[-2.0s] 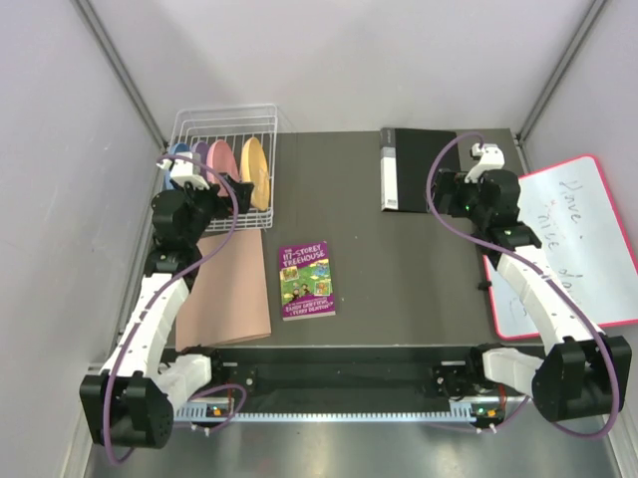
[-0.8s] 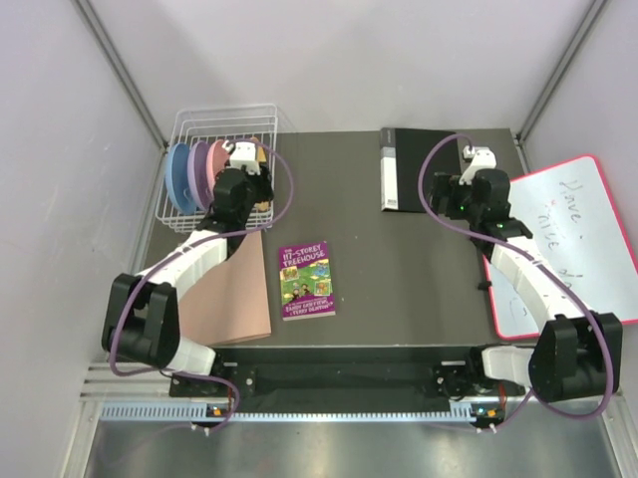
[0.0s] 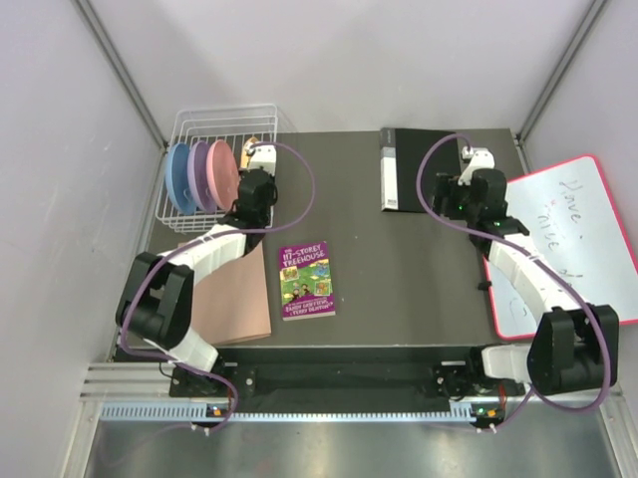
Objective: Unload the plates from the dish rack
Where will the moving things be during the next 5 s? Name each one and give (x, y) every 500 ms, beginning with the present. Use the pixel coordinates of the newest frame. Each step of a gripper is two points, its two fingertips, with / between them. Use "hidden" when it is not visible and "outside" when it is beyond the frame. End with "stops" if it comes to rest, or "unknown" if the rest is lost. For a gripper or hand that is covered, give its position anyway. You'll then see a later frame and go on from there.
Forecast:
yellow plate: (255, 173) (253, 173) hidden hidden hidden (245, 162) (289, 156) (347, 207) (368, 217) (380, 223) (392, 254)
robot's left gripper: (258, 178)/(258, 178) (246, 166)/(280, 168) (232, 161)/(265, 160) (238, 171)/(250, 170) (238, 172)/(242, 172) (235, 162)/(238, 162) (258, 152)/(263, 151) (326, 212)/(329, 211) (342, 209)/(345, 209) (341, 212)/(350, 212) (269, 190)/(304, 187)
robot's right gripper: (431, 199)/(460, 199) (427, 204)/(459, 204) (426, 207)/(457, 206) (426, 209)/(457, 208) (425, 209)/(455, 209) (425, 208)/(455, 207) (422, 198)/(451, 197) (402, 214)/(423, 215) (396, 219)/(410, 220) (405, 224)/(406, 225) (426, 259)/(427, 259)

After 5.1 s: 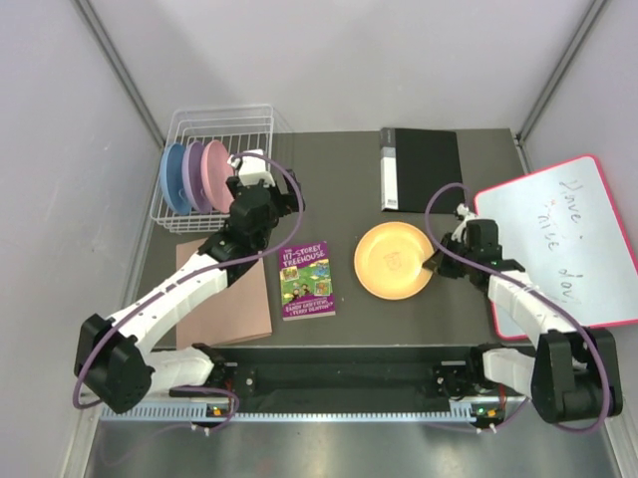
pink plate: (217, 176) (217, 176) hidden hidden hidden (218, 175) (218, 170) (224, 156) (314, 168) (372, 221) (383, 230)
robot's left gripper: (263, 188)/(298, 184) (238, 189)/(276, 185) (197, 185)/(231, 177) (200, 173)/(224, 167) (200, 176)/(213, 172) (201, 178)/(206, 177) (206, 177)/(209, 176) (207, 161)/(210, 160) (284, 174)/(287, 174) (341, 218)/(344, 218) (350, 224)/(354, 225)
robot's right gripper: (426, 264)/(427, 264) (420, 267)/(441, 273) (435, 232)/(460, 238) (433, 236)/(456, 241) (433, 237)/(456, 241) (431, 238)/(453, 242) (429, 238)/(452, 242) (430, 234)/(453, 238) (416, 227)/(437, 228) (407, 222)/(426, 223) (414, 231)/(422, 231)

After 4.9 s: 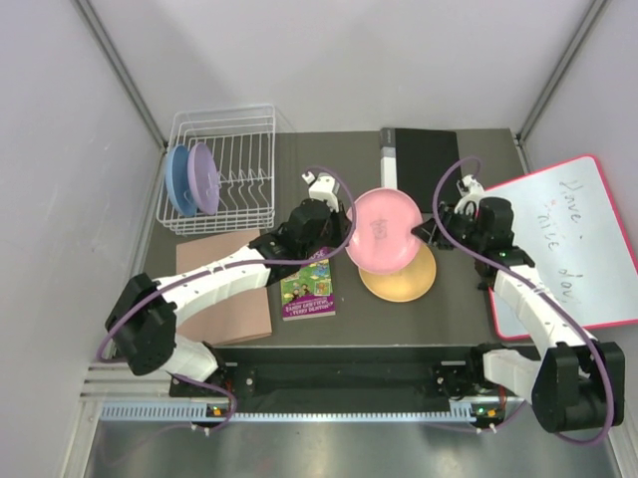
pink plate: (383, 230) (383, 228) (383, 230) (400, 248) (400, 259) (397, 264) stops
purple plate: (203, 178) (203, 178) (203, 178) (203, 178) (203, 178) (203, 178) hidden hidden hidden (208, 171) (228, 144)
robot's left gripper: (351, 226)/(354, 226) (350, 223)/(353, 223) (343, 222)/(357, 224) (286, 201)/(324, 204) (231, 188)/(270, 184) (203, 188)/(241, 179) (181, 185)/(214, 176) (183, 178)/(199, 173) (185, 182)/(185, 182) (192, 176)/(192, 176) (208, 153)/(208, 153)
robot's right gripper: (413, 229)/(420, 230) (415, 233)/(417, 233) (414, 235)/(414, 235) (436, 255)/(436, 255) (435, 267)/(437, 267) (432, 257)/(446, 260) (436, 233)/(458, 237) (434, 238)/(454, 241) stops

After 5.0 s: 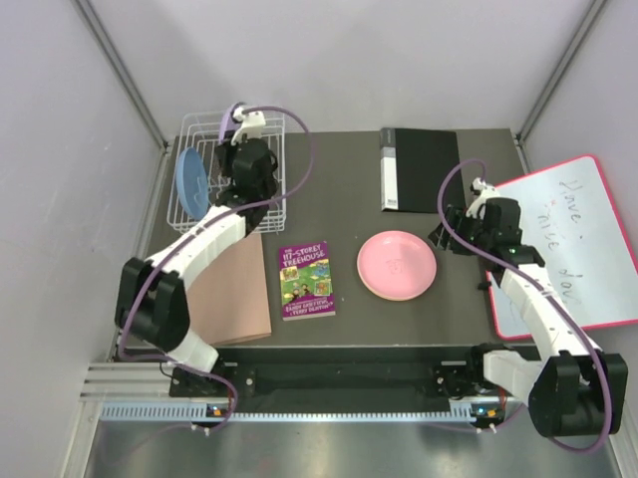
purple plate: (230, 141) (342, 184) (363, 203) (384, 222) (397, 240) (400, 254) (398, 261) stops
robot's left gripper: (218, 148)/(219, 148) (308, 186)/(308, 185) (338, 211)/(338, 211) (349, 221)/(350, 221) (279, 196)/(317, 197) (231, 191)/(271, 186) (175, 190)/(212, 176) (162, 199)/(193, 184) (173, 184)/(187, 179) (173, 186)/(177, 185) (168, 183)/(172, 181)
robot's right gripper: (431, 236)/(450, 238) (413, 221)/(432, 222) (409, 219)/(427, 220) (421, 223)/(421, 223) (436, 239)/(437, 239) (435, 253)/(437, 254) (427, 253)/(448, 258) (434, 241)/(458, 246) (427, 247)/(449, 251) (424, 246)/(446, 250) (423, 245)/(445, 249)

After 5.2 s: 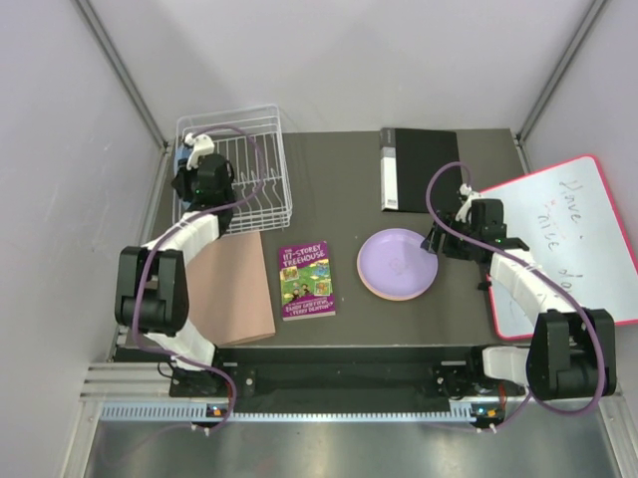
blue plate: (188, 178) (194, 175) (195, 174) (192, 165) (240, 150) (326, 171) (364, 220) (380, 228) (395, 243) (399, 257) (399, 260)
robot's left gripper: (173, 182)/(177, 181) (177, 173)/(180, 173) (181, 176)/(184, 175) (179, 166)/(181, 166) (213, 151)/(216, 151) (299, 179)/(301, 179) (330, 215)/(333, 215) (345, 221)/(347, 221) (288, 210)/(324, 209) (250, 217)/(287, 212) (252, 215)/(288, 207)
robot's right gripper: (423, 245)/(445, 249) (424, 241)/(446, 244) (424, 241)/(446, 245) (424, 242)/(446, 246) (424, 242)/(447, 246) (413, 228)/(437, 230) (407, 223)/(427, 224) (409, 227)/(410, 227) (431, 243)/(432, 244) (432, 256)/(438, 258) (438, 239)/(464, 244)

